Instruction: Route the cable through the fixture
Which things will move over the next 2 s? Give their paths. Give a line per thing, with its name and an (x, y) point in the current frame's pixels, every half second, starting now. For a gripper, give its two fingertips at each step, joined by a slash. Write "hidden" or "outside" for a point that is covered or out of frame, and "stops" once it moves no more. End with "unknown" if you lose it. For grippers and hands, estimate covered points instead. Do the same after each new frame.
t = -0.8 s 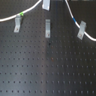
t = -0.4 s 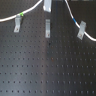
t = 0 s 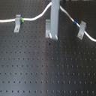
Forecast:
white cable with green and blue tape: (49, 16) (48, 17) (48, 19) (48, 18) (48, 19)
robot gripper: (51, 39)/(57, 40) (47, 43)/(53, 43) (49, 53)/(55, 53) (42, 49)/(48, 49) (40, 54)/(46, 54)

